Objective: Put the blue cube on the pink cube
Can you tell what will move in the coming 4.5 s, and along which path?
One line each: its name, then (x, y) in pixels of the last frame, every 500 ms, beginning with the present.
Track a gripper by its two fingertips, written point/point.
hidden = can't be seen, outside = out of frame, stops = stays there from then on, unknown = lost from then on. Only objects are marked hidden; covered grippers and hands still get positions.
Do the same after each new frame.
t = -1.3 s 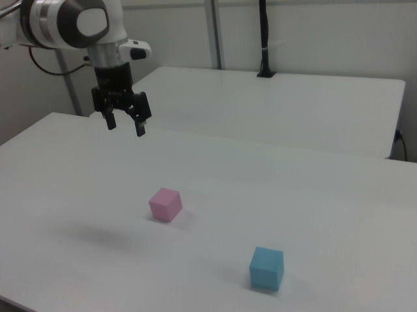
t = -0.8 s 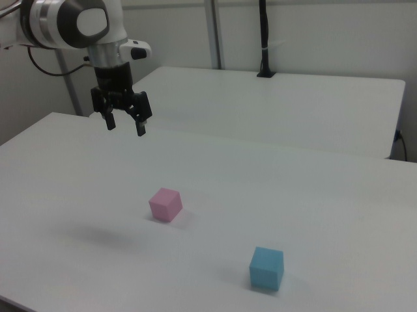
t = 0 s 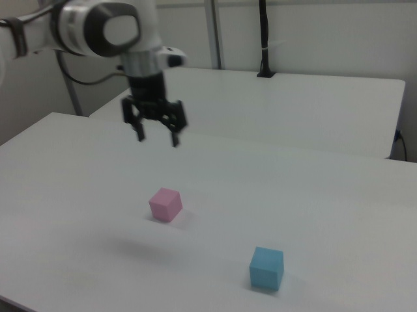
blue cube: (267, 268) (267, 268) (267, 268) (269, 268) (273, 267) (228, 230) (179, 190) (170, 187) (164, 188) (160, 189)
gripper: (173, 144)/(141, 140) (242, 203)/(207, 199) (273, 239)/(236, 238) (286, 258)/(250, 257) (288, 269)/(261, 269) (250, 228)/(228, 228) (189, 190)/(171, 188) (170, 185)/(152, 184) (171, 187)/(145, 185) (155, 165)/(128, 162)

